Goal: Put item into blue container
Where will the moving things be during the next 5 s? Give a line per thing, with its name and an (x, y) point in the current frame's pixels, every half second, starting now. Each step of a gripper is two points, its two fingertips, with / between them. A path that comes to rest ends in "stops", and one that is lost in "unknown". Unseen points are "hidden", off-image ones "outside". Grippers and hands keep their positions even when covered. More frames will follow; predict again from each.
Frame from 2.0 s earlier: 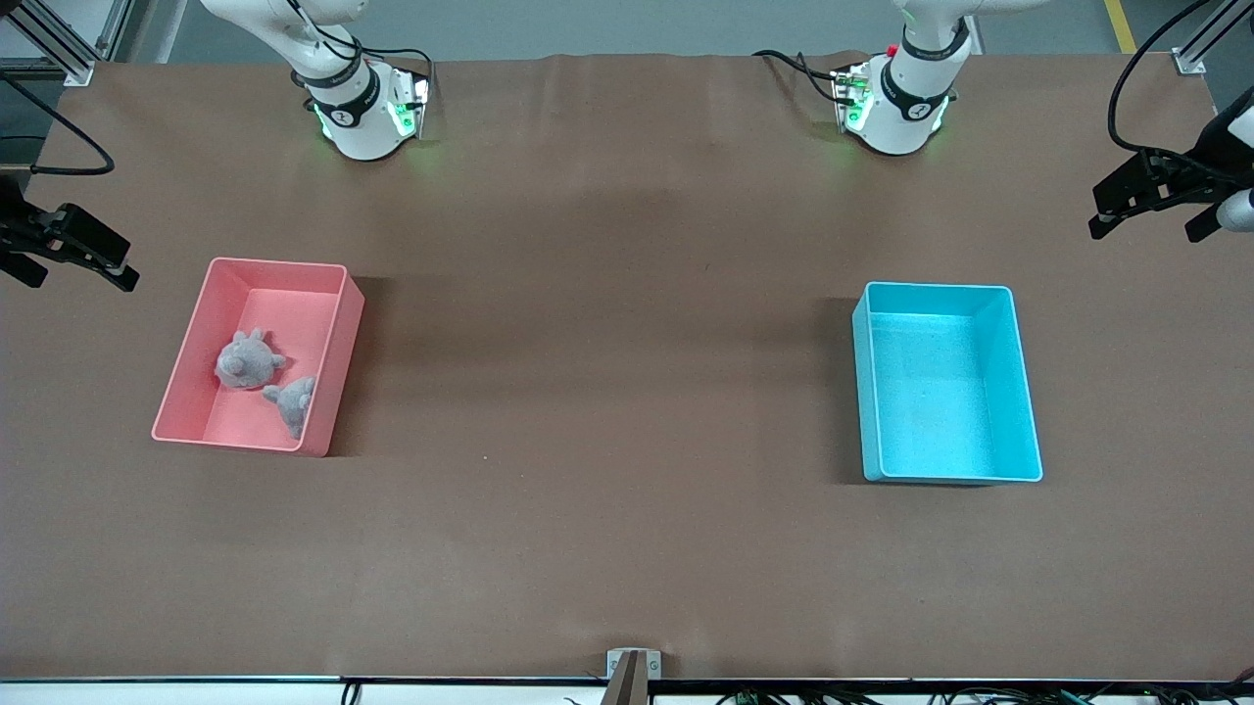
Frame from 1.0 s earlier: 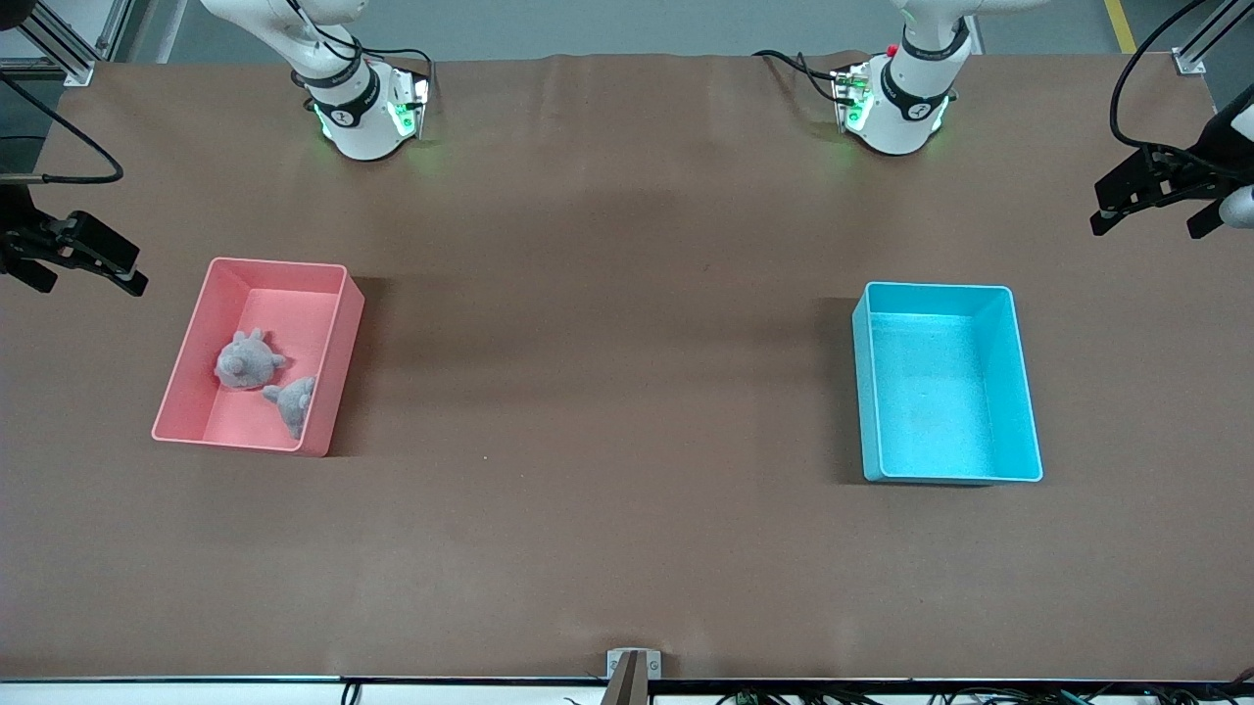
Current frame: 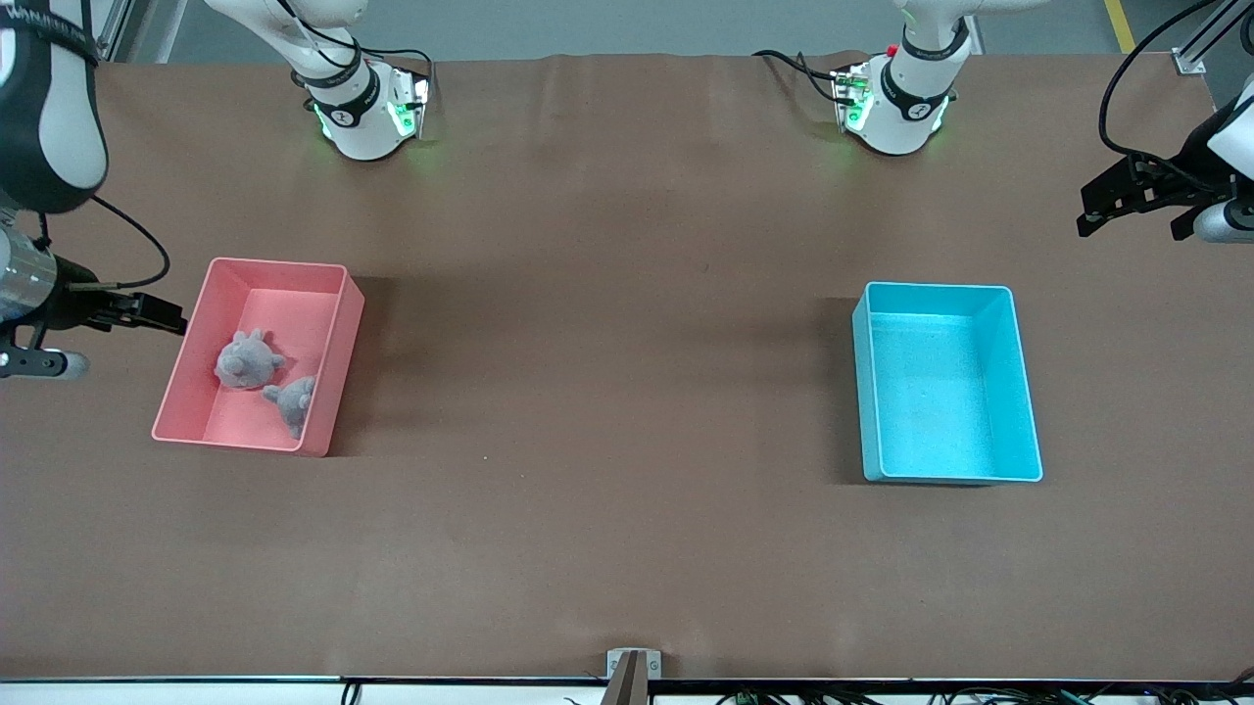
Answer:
round gray plush toy: (247, 360) (247, 360) (247, 360) (247, 360) (247, 360) (238, 356) (227, 351) (212, 336) (308, 333) hidden hidden
robot's left gripper: (1083, 230)/(1170, 233) (1083, 230)/(1169, 233) (1081, 232)/(1168, 234) (1080, 236)/(1167, 239) (1082, 242)/(1169, 245) (1075, 248)/(1162, 252) (1068, 261)/(1152, 265) (1069, 261)/(1154, 265) (1067, 265)/(1150, 269) (1056, 288)/(1136, 290) (1023, 301)/(1094, 296)
robot's right gripper: (112, 324)/(181, 327) (175, 346)/(231, 349) (192, 360)/(246, 362) (207, 356)/(259, 356) (209, 362)/(261, 362) (225, 360)/(260, 360) (234, 357)/(245, 357) (192, 336)/(202, 335) (321, 332)/(331, 330) (562, 317)/(571, 317) (626, 326)/(634, 327)

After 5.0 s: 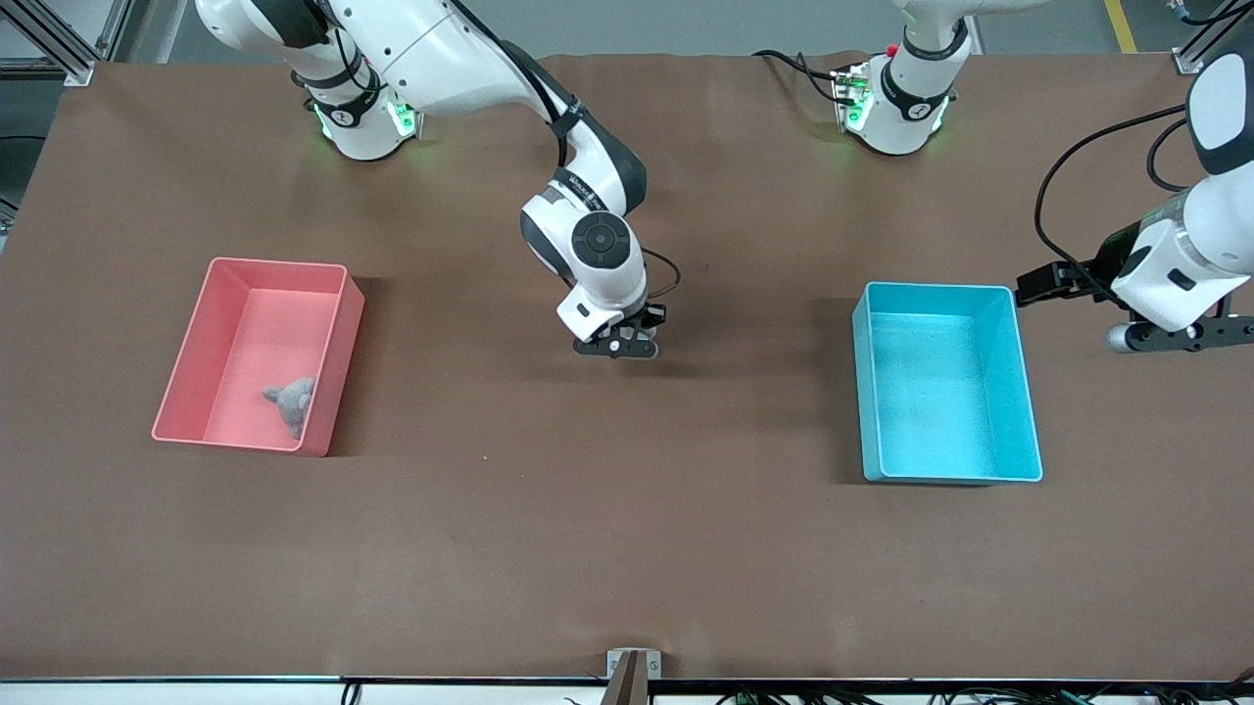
robot's left gripper: (1019, 300)/(1089, 295) (956, 302)/(1019, 300) (830, 305)/(891, 306) (694, 307)/(751, 308) (636, 321)/(685, 320) (621, 331)/(667, 329) (612, 334)/(651, 332) (628, 340)/(646, 339) (644, 342)/(650, 342) (756, 358)/(762, 358) (941, 383)/(948, 384)
robot's right gripper: (626, 328)/(634, 328) (613, 328)/(655, 330) (502, 289)/(565, 294) (299, 334)/(361, 311) (208, 414)/(256, 371) (229, 418)/(272, 378) (258, 417)/(299, 379) (272, 416)/(311, 380) (284, 415)/(318, 383) (297, 409)/(310, 397) (298, 408)/(307, 399)

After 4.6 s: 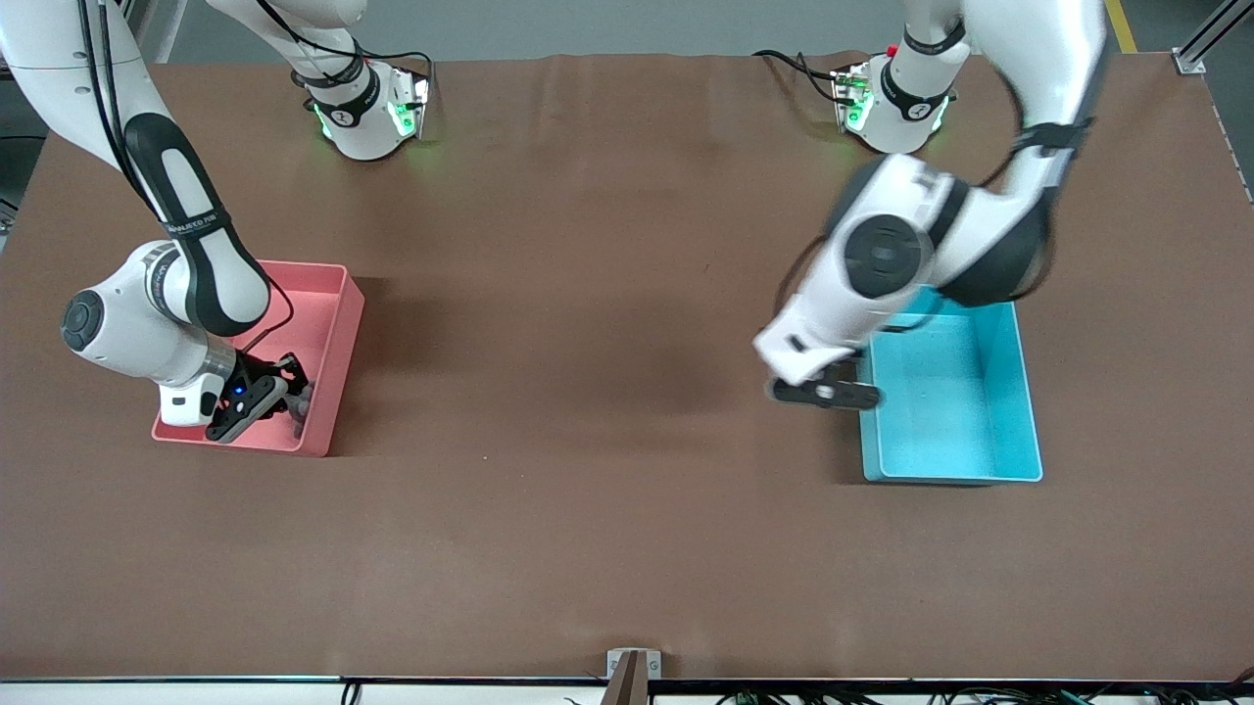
gray plush animal: (292, 403) (292, 402) (279, 397) hidden hidden hidden hidden (651, 319) (659, 324) (670, 331) hidden
robot's left gripper: (797, 361)/(803, 362) (956, 383)/(962, 384) (951, 380)/(979, 382) (956, 384)/(1021, 389) (875, 349)/(943, 350) (850, 345)/(914, 347) (779, 343)/(839, 340) (739, 352)/(795, 346) (717, 343)/(771, 335) (685, 344)/(738, 333) (660, 350)/(706, 331)
robot's right gripper: (298, 408)/(309, 398) (298, 407)/(307, 398) (278, 401)/(286, 391) (237, 361)/(247, 352) (409, 286)/(424, 280) (600, 272)/(614, 270) (641, 301)/(653, 299) (638, 311)/(657, 309) (589, 277)/(646, 274) (426, 214)/(495, 208) (227, 253)/(296, 240)

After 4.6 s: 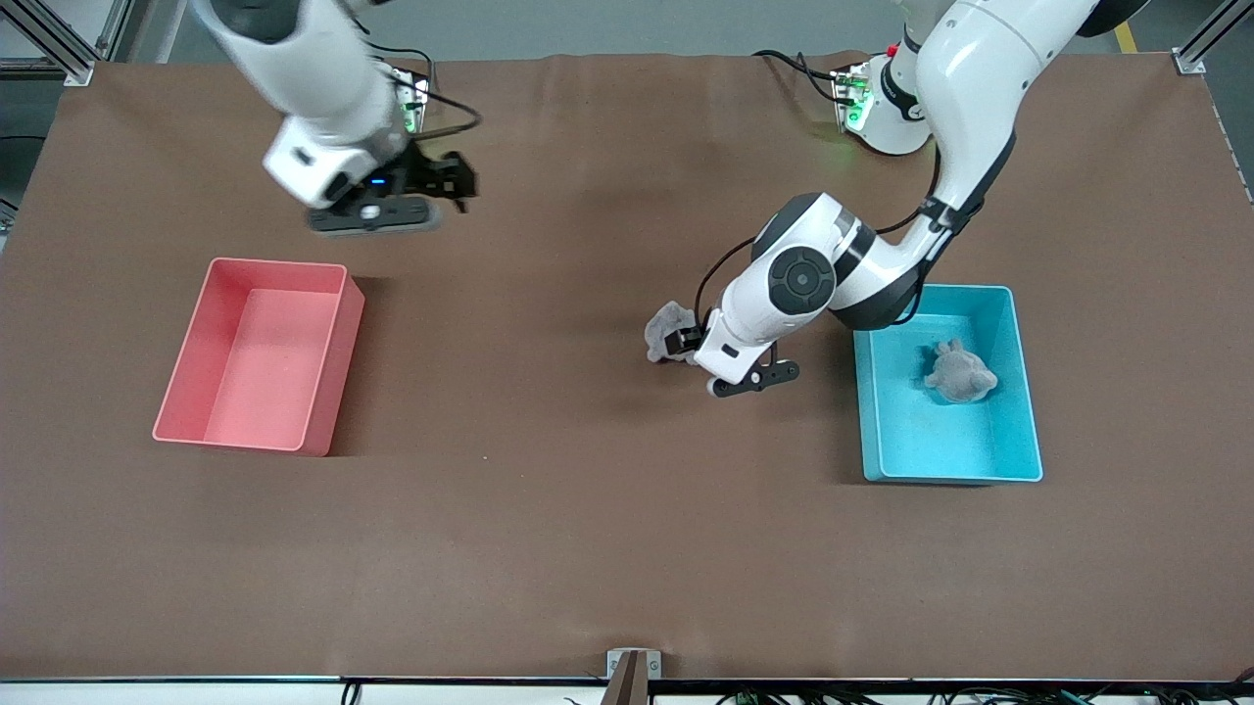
gray plush animal: (672, 333) hidden hidden hidden hidden hidden (938, 362) (900, 346) (909, 358) stops
robot's left gripper: (677, 349)/(728, 336) (657, 348)/(702, 327) (658, 337)/(692, 320) (669, 333)/(680, 328) (705, 350)/(712, 347) (848, 362)/(855, 360) (947, 362)/(955, 361) (935, 377)/(983, 366) (1006, 383)/(1073, 365) (1053, 334)/(1137, 321) (1084, 278)/(1180, 273)
robot's right gripper: (388, 212)/(457, 206) (195, 259)/(264, 247) (138, 268)/(212, 258) (59, 281)/(147, 270) (23, 297)/(114, 289) stops

